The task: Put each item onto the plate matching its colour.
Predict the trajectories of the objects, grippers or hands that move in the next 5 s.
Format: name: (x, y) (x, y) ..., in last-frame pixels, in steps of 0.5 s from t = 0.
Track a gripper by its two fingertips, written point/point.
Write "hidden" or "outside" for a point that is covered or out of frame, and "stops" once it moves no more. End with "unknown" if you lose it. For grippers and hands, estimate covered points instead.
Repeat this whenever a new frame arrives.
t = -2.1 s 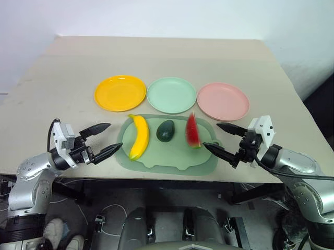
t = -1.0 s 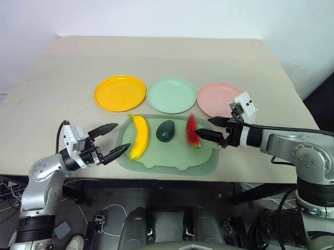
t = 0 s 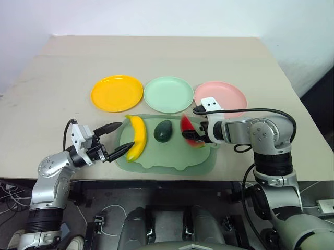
red watermelon slice: (191, 132) (192, 134) (192, 134) (209, 108) (218, 97) (220, 96) (221, 97) (223, 98) stops
dark green avocado: (163, 131) (163, 131) (163, 131) (163, 131) (160, 131) (158, 131) (159, 131) (159, 131) (158, 131) (155, 131) (151, 131)
right gripper: (198, 126)/(182, 134) (195, 129)/(181, 137) (195, 130)/(182, 137) (210, 105)/(199, 111) (220, 94)/(208, 100) (215, 96)/(201, 102) (199, 106)/(184, 113) (183, 115)/(168, 124) (172, 120)/(156, 129) (166, 122)/(150, 131) (160, 124)/(144, 134)

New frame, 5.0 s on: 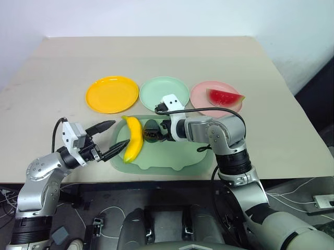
dark green avocado: (151, 131) (151, 130) (162, 116) (162, 92) (156, 95) (156, 93) (157, 94) (159, 94) stops
yellow banana: (134, 139) (134, 139) (134, 139) (133, 139) (133, 139) (133, 139) (135, 139) (136, 138) (137, 138) (138, 135) (141, 128)
left gripper: (116, 121)/(130, 139) (117, 118)/(132, 137) (118, 115)/(134, 134) (114, 124)/(129, 141) (109, 129)/(125, 147) (106, 128)/(123, 144) (114, 118)/(136, 129) (121, 117)/(144, 124) (126, 122)/(149, 128) (130, 127)/(150, 131) (135, 129)/(150, 131)
right gripper: (160, 124)/(144, 134) (156, 127)/(143, 136) (165, 113)/(154, 121) (164, 88)/(154, 97) (159, 83)/(152, 100) (167, 92)/(151, 104) (176, 117)/(164, 136) (179, 110)/(166, 128) (184, 105)/(169, 122) (188, 104)/(173, 120) (193, 105)/(177, 120)

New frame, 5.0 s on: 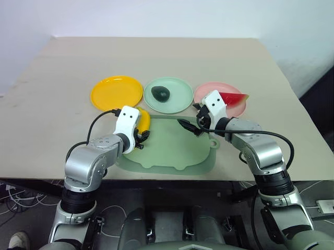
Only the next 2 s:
yellow banana: (141, 128) (147, 100) (121, 82) (116, 87) (117, 91)
left gripper: (135, 129)/(150, 131) (141, 103)/(156, 105) (115, 81)/(130, 81) (109, 82)/(128, 82) (106, 83)/(130, 83)

